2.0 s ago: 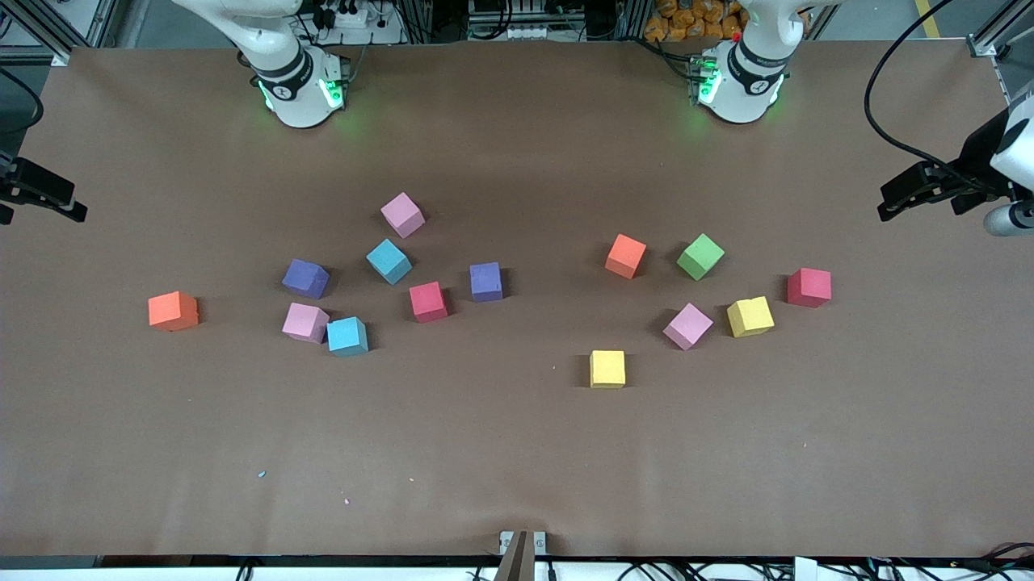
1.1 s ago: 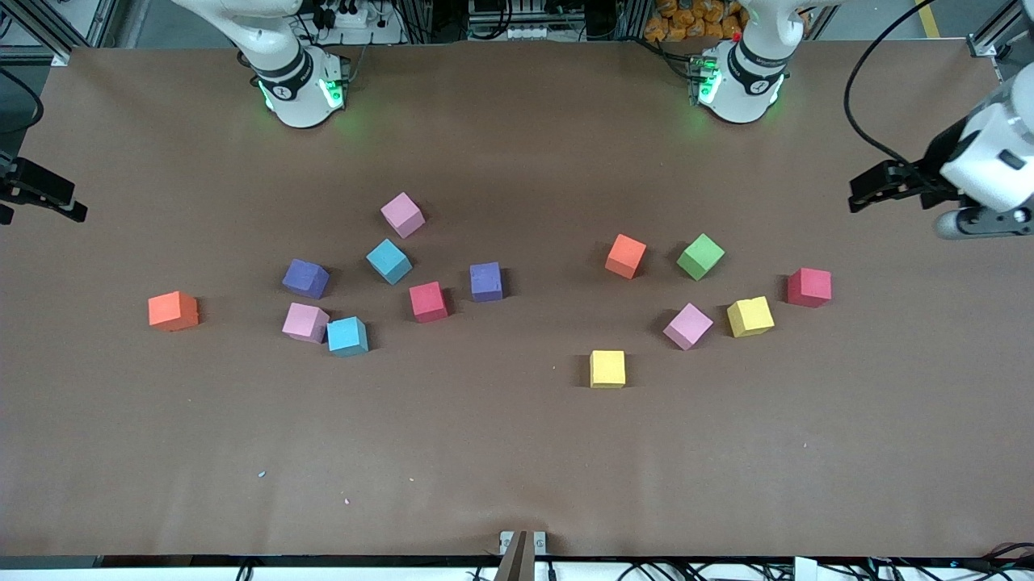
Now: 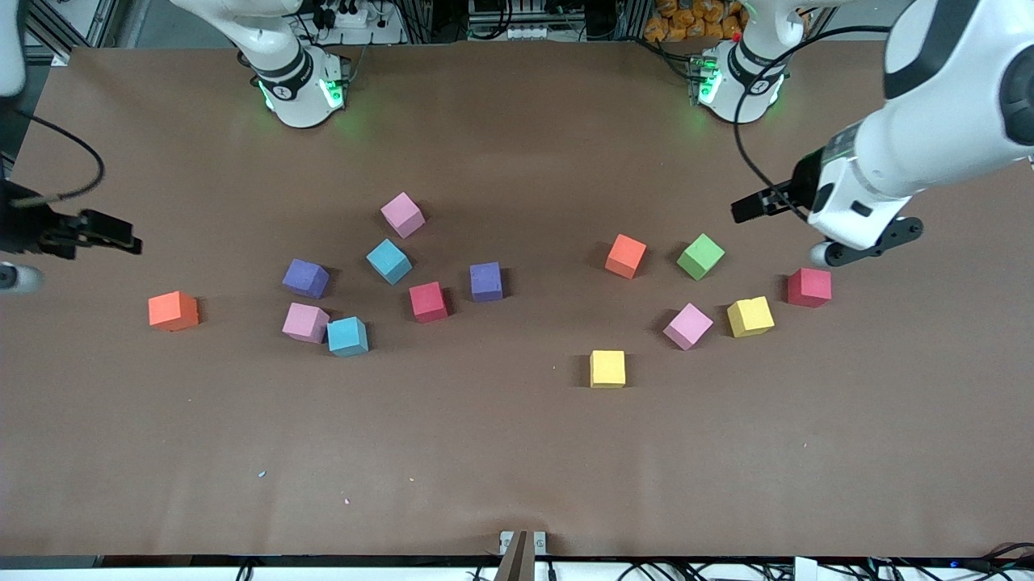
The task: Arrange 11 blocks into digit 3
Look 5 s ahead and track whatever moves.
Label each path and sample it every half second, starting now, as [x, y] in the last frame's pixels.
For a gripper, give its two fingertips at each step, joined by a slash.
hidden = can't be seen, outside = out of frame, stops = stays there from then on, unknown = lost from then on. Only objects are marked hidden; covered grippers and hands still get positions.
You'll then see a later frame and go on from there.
orange cube: [625, 255] [625, 255] [625, 255] [625, 255] [625, 255] [625, 255] [625, 255] [625, 255] [617, 251] [578, 232] hidden
robot's left gripper: [737, 216]/[791, 198] [669, 232]/[710, 198] [636, 259]/[656, 219] [636, 260]/[653, 222] [639, 259]/[655, 223] [630, 267]/[646, 232] [623, 268]/[638, 233] [620, 271]/[636, 236] [622, 267]/[633, 245] [576, 242]/[591, 224] [528, 190]/[549, 179]
robot's right gripper: [73, 251]/[134, 246] [160, 305]/[214, 297] [204, 338]/[253, 330] [227, 346]/[272, 341] [249, 338]/[292, 339] [265, 331]/[307, 337] [274, 323]/[314, 329] [281, 319]/[319, 324] [289, 322]/[315, 323] [275, 319]/[302, 309] [291, 310]/[311, 288]

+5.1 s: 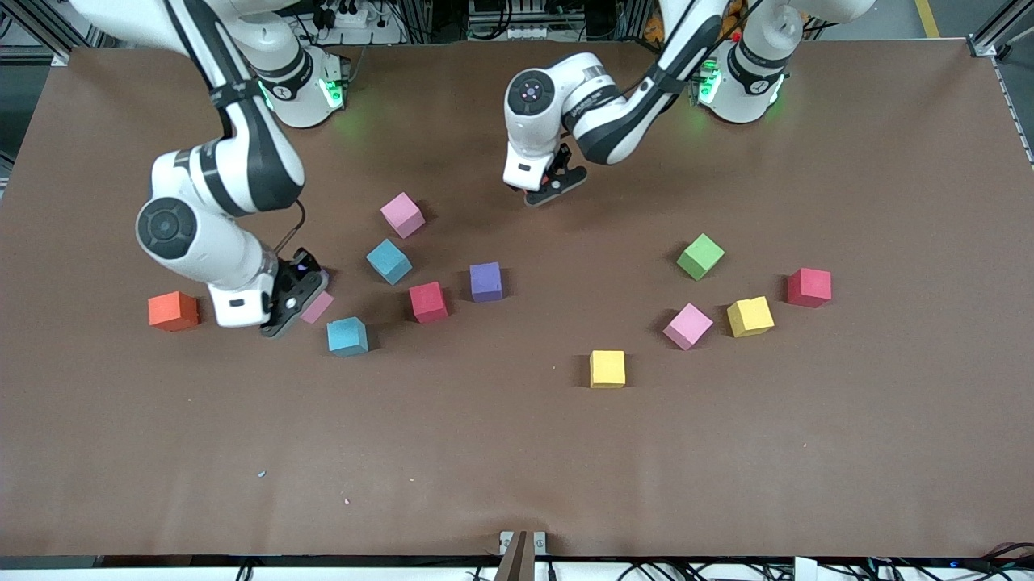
pink cube: [312, 303] [344, 262] [367, 230] [362, 226] [360, 222] [363, 220] [370, 213] [385, 202] [419, 187] [454, 172] [469, 177]
robot's left gripper: [527, 188]/[547, 177] [518, 173]/[539, 168] [512, 161]/[534, 160] [506, 176]/[528, 176] [504, 181]/[526, 181] [499, 186]/[531, 186] [489, 191]/[528, 187] [519, 224]/[561, 214] [573, 279]/[614, 260] [611, 308]/[650, 284] [610, 310]/[648, 286]
robot's right gripper: [294, 307]/[314, 285] [358, 265]/[369, 240] [348, 239]/[354, 213] [345, 235]/[350, 209] [344, 236]/[349, 210] [350, 234]/[354, 208] [350, 234]/[354, 208] [377, 218]/[376, 193] [410, 196]/[409, 171] [451, 185]/[450, 163] [467, 189]/[466, 168]

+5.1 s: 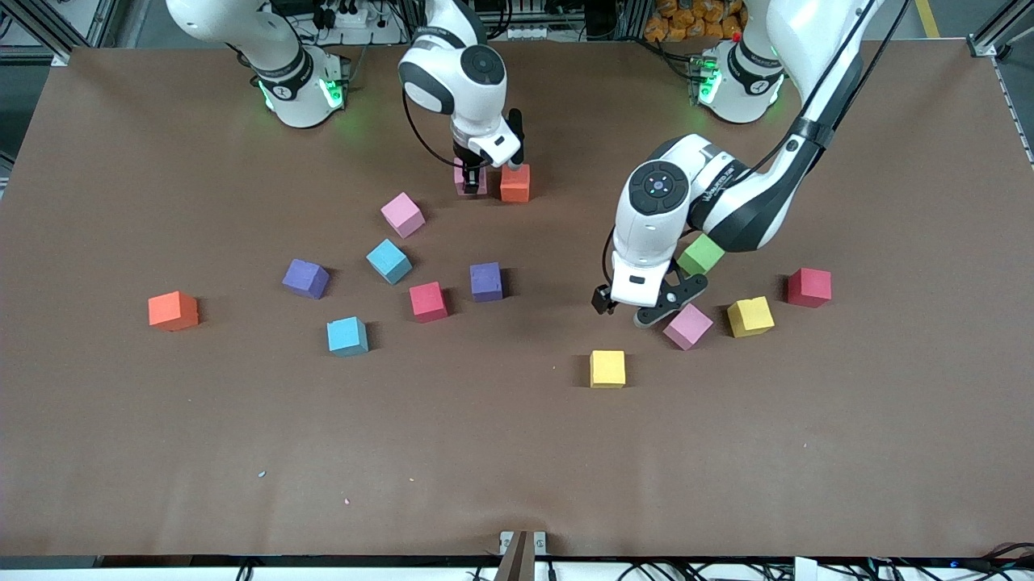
robot's left gripper: [610, 310]/[648, 286] [609, 310]/[648, 286] [605, 308]/[644, 284] [585, 298]/[626, 276] [589, 294]/[632, 275] [582, 287]/[625, 269] [560, 276]/[604, 262] [522, 277]/[566, 265] [493, 288]/[538, 282] [485, 285]/[530, 283] [471, 281]/[515, 281]
robot's right gripper: [468, 190]/[467, 169] [479, 195]/[479, 174] [478, 196]/[479, 175] [481, 195]/[481, 175] [484, 198]/[484, 178] [482, 203]/[482, 169] [473, 190]/[476, 154] [425, 203]/[445, 169] [372, 230]/[401, 200] stops

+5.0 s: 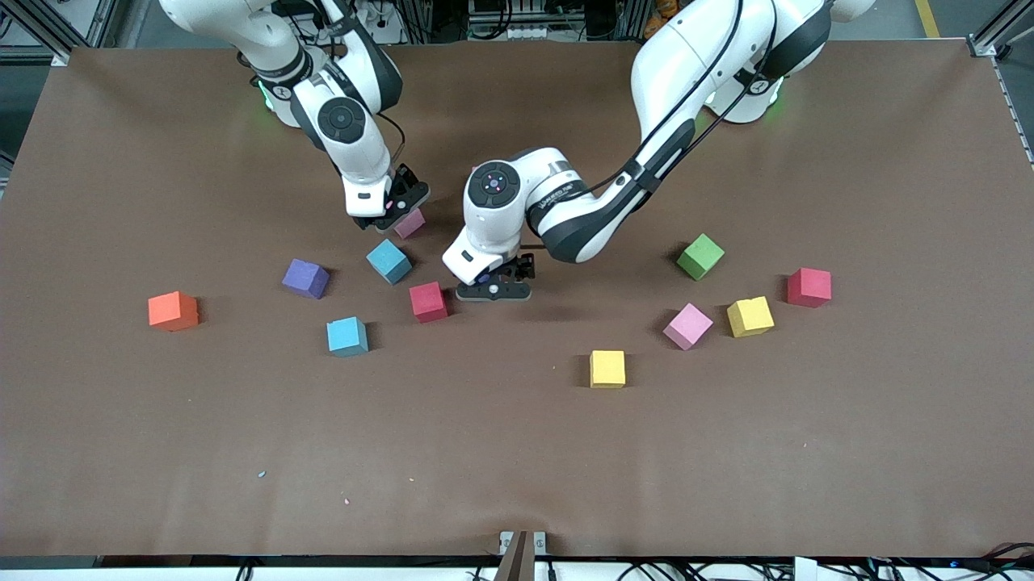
pink cube: [402, 213] [402, 214] [401, 215] [401, 216] hidden hidden hidden hidden [456, 221] [467, 221] hidden
purple cube: hidden hidden hidden hidden hidden hidden hidden hidden [582, 232] [580, 222] [575, 211]
robot's left gripper: [472, 280]/[516, 280] [468, 286]/[510, 284] [466, 287]/[507, 284] [467, 287]/[508, 283] [469, 282]/[494, 279] [472, 285]/[498, 282] [488, 282]/[511, 274] [534, 261]/[550, 242] [575, 244]/[579, 222] [574, 230]/[574, 209] [572, 220]/[569, 199]
robot's right gripper: [375, 224]/[405, 198] [388, 225]/[418, 199] [389, 227]/[418, 201] [386, 227]/[406, 211] [366, 237]/[388, 223] [365, 239]/[387, 227] [366, 237]/[390, 227] [400, 220]/[425, 215] [430, 220]/[455, 217] [463, 225]/[489, 224] [479, 220]/[504, 216]

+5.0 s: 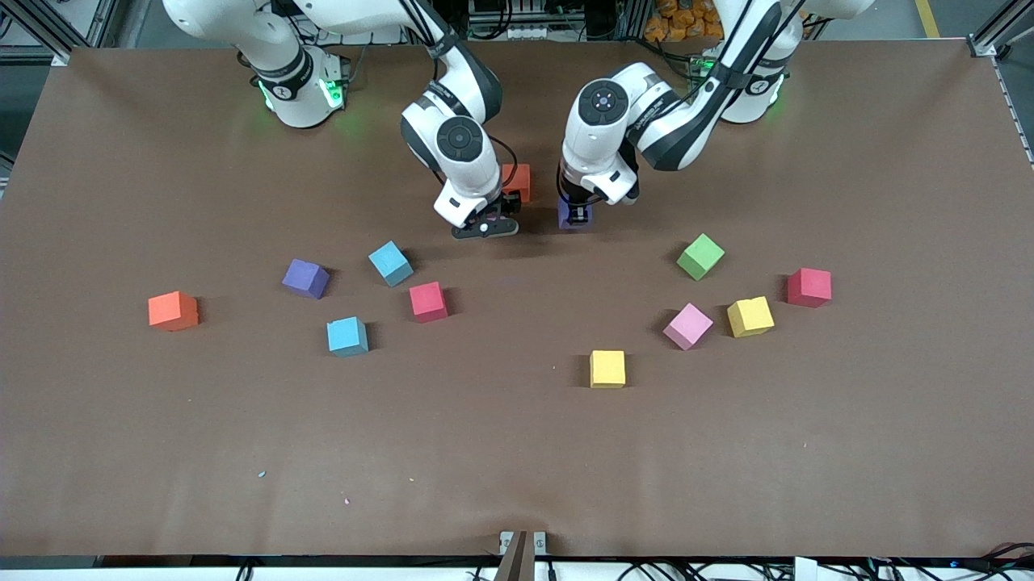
purple cube: [575, 211] [569, 203] [564, 198] [559, 193] [555, 188] [553, 187] stops
robot's left gripper: [572, 221]/[570, 199] [565, 210]/[563, 190] [561, 204]/[560, 183] [556, 199]/[555, 179] [552, 198]/[551, 178] [550, 197]/[549, 177] stops

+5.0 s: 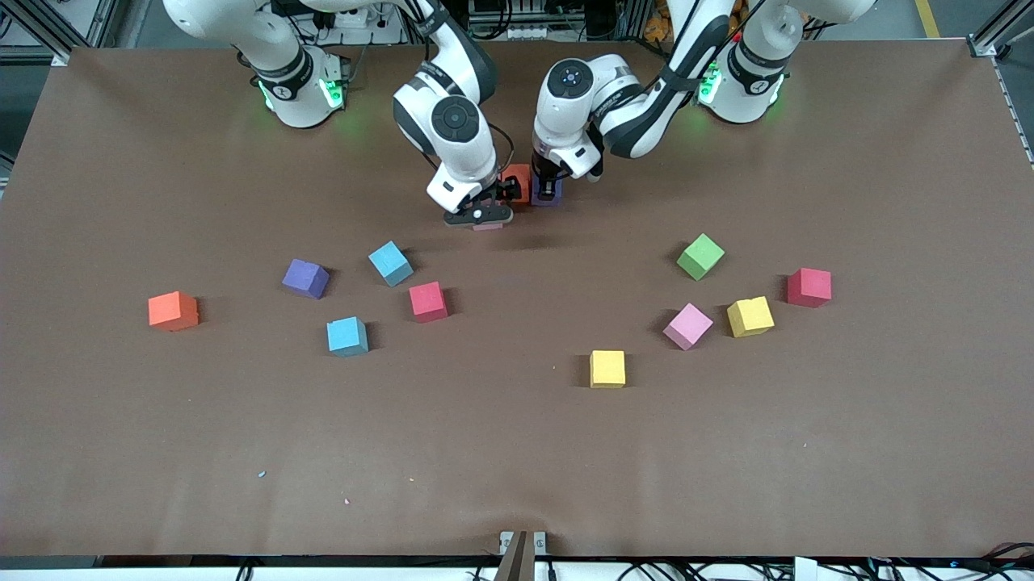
robot's left gripper: [542, 197]/[542, 177] [541, 195]/[541, 176] [541, 195]/[541, 176] [543, 201]/[543, 166] [539, 192]/[540, 156] [557, 207]/[559, 170] [616, 277]/[620, 236] [648, 339]/[659, 296] [640, 361]/[666, 325] [616, 352]/[659, 334] [621, 364]/[666, 353]
robot's right gripper: [465, 207]/[506, 204] [437, 232]/[479, 228] [402, 256]/[443, 248] [373, 270]/[414, 255] [375, 272]/[413, 255] [372, 275]/[409, 256] [377, 276]/[408, 259] [384, 270]/[407, 259] [418, 259]/[442, 251] [458, 254]/[484, 250] [473, 257]/[497, 254]

